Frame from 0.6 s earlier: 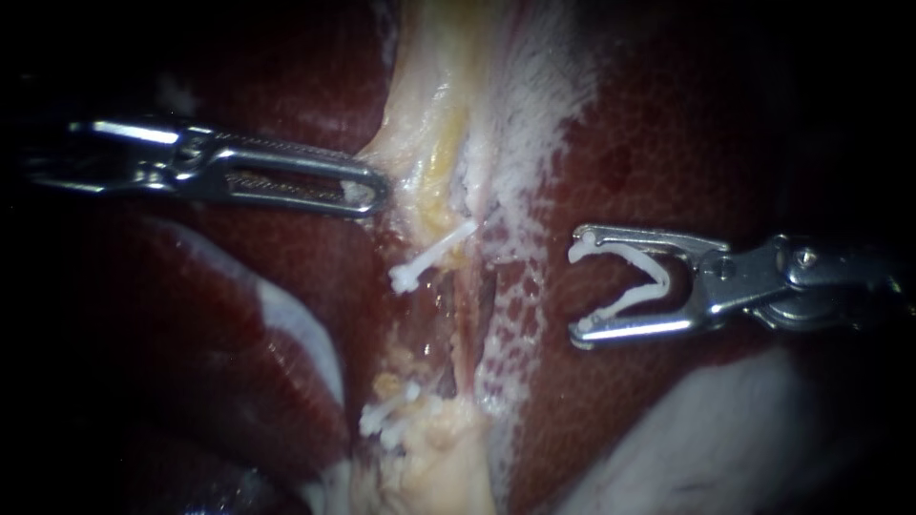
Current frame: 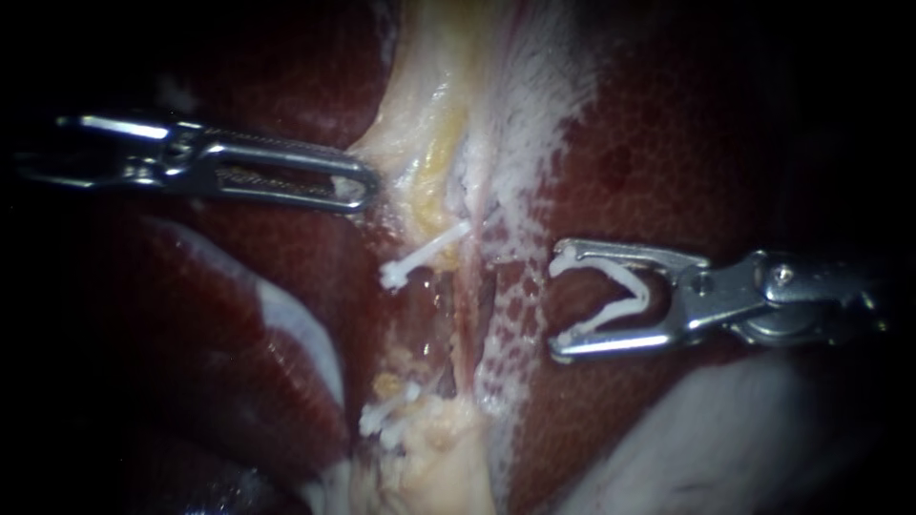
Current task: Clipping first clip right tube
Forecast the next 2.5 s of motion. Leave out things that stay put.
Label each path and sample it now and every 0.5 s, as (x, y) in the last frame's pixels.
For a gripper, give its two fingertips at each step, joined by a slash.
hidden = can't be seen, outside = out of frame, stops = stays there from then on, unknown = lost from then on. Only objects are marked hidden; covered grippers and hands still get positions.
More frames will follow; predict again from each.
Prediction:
white V-shaped surgical clip: (604, 298) (532, 340) (490, 346) (452, 381) (451, 386) (444, 383)
yellowish gallbladder tissue: (434, 123) (406, 103) stops
closed white surgical clip: (422, 255) (355, 219) (345, 213) stops
left gripper: (378, 190)/(372, 183) (315, 142)/(311, 134) (305, 134)/(301, 127) stops
right gripper: (555, 249)/(552, 351) (491, 295)/(478, 388) (451, 303)/(439, 392) (415, 340)/(396, 429) (418, 351)/(396, 435) (402, 373)/(389, 395)

